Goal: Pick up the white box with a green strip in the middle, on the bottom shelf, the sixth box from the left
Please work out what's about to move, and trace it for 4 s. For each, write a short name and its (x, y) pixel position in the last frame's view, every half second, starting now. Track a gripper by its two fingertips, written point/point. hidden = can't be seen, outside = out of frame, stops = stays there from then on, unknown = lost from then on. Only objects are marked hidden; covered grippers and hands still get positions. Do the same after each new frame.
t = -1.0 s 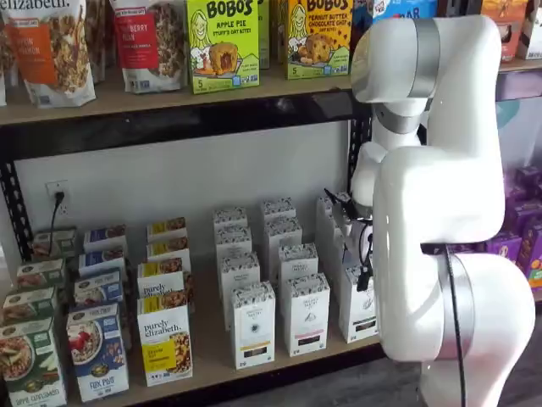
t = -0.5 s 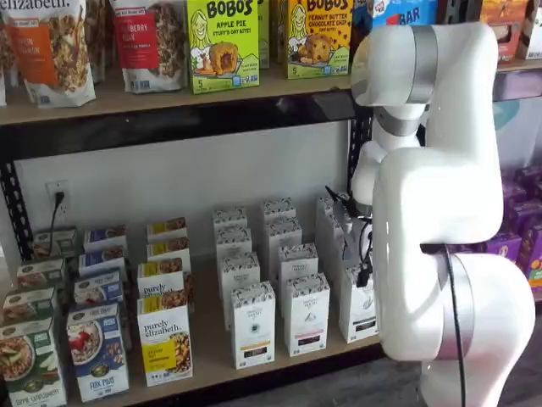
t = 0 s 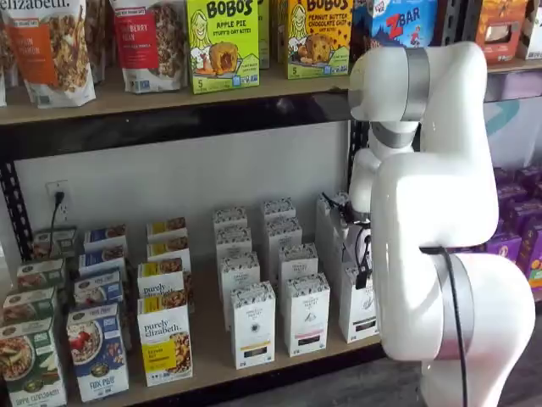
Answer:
white box with green strip: (360, 302) (360, 302) (360, 302) (360, 302) (360, 302) (360, 302) (360, 302) (355, 308) (349, 310)
robot gripper: (357, 289)/(375, 282) (361, 292)/(366, 279) (365, 295)/(357, 275) (365, 299)/(355, 278) (363, 297)/(356, 280) (362, 295)/(357, 282) (362, 296)/(356, 283) (358, 301)/(352, 287) (349, 300)/(344, 287)

